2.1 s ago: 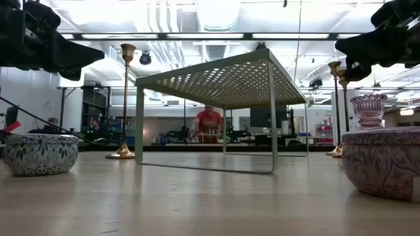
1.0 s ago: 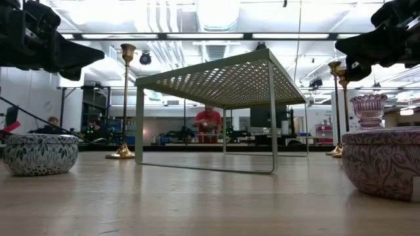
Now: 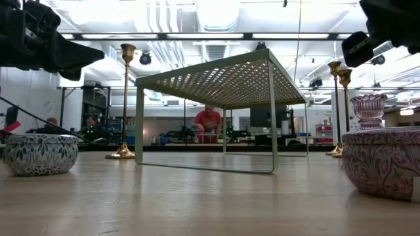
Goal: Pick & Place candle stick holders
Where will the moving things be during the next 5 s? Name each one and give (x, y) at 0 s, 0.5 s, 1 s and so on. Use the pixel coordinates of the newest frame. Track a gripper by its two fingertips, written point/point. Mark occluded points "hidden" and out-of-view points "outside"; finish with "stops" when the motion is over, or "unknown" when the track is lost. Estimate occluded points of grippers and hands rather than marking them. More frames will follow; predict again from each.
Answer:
pink ribbed glass candle holder: (370, 132) (370, 132) (370, 132) (370, 132) (370, 132) (370, 132) (369, 132) (364, 79) (332, 42) (285, 28) (241, 43)
robot's right gripper: (361, 3)/(361, 3) outside outside/(389, 22) (407, 62)/(379, 69) (390, 95)/(371, 94) (378, 110)/(367, 108) (374, 107)/(371, 106) (368, 45)/(366, 45) outside (289, 3)/(288, 3) (245, 28)/(244, 28)

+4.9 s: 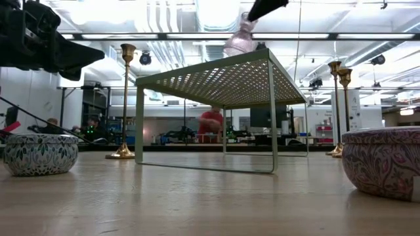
robot's right gripper: (248, 21)/(248, 21) (243, 60)/(242, 60) (229, 62)/(228, 62) (234, 72)/(233, 72) (234, 71)/(233, 71) (232, 64)/(230, 64) (243, 44)/(239, 48) outside/(255, 7) outside outside/(384, 51) outside/(403, 113)

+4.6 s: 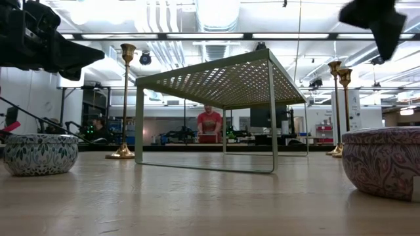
small round grey candle holder: hidden hidden hidden hidden hidden hidden hidden hidden (391, 66) (328, 1) (261, 19)
robot's right gripper: outside/(390, 63) outside/(405, 120) outside outside outside outside outside outside outside/(403, 69) outside/(309, 3) (260, 19)/(256, 32)

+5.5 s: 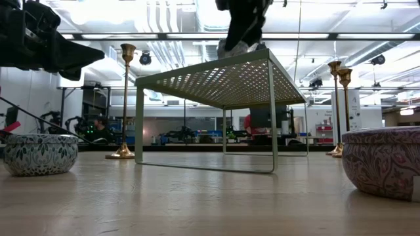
small round grey candle holder: (234, 54) (224, 68) hidden hidden hidden hidden hidden hidden hidden hidden hidden
robot's right gripper: (227, 50)/(231, 60) (215, 68)/(221, 76) (211, 80)/(217, 87) (210, 80)/(217, 87) (213, 69)/(219, 79) (233, 60)/(236, 69) (234, 67)/(235, 71) (227, 74)/(227, 74) (222, 79)/(222, 79) (243, 81)/(243, 81) (276, 24)/(276, 24)

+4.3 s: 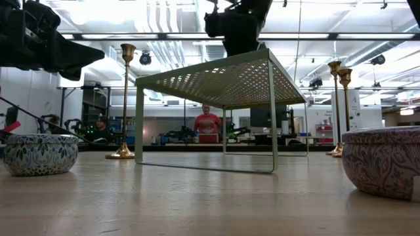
robot's right gripper: (226, 82)/(226, 82) (256, 49)/(256, 49) (309, 13)/(309, 13) (343, 33)/(343, 33) (407, 50)/(407, 50) outside (385, 97)/(385, 97) (361, 105)/(361, 105) (351, 100)/(355, 101) (344, 97)/(352, 97) (342, 92)/(347, 92)

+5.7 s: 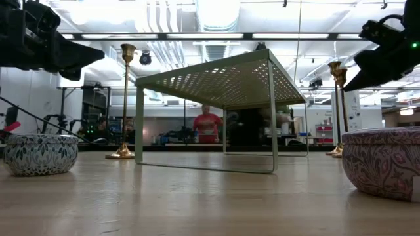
tall brass candlestick: (346, 115) (346, 115) (346, 115) (346, 115) (346, 115) (346, 115) (340, 104) (326, 58) (303, 20) (254, 8) (212, 3)
robot's right gripper: (343, 89)/(343, 89) (342, 82)/(342, 82) (351, 108)/(353, 108) (337, 98)/(347, 99) (336, 100)/(346, 99) (337, 105)/(339, 104) (332, 94)/(332, 94) (316, 48)/(316, 48) (299, 3)/(299, 3) outside outside

